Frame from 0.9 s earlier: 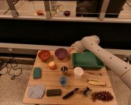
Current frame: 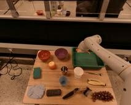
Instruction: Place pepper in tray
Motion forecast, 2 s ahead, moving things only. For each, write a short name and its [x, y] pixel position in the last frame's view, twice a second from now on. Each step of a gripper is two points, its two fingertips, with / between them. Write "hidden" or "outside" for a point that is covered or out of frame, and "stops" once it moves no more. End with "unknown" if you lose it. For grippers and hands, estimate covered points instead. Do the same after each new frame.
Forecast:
orange-red pepper: [81, 51] [81, 51] [81, 51] [81, 51] [79, 55]
robot's right gripper: [78, 49]/[78, 48] [78, 50]/[78, 49] [78, 52]/[78, 47] [78, 55]/[79, 44] [78, 55]/[79, 44]

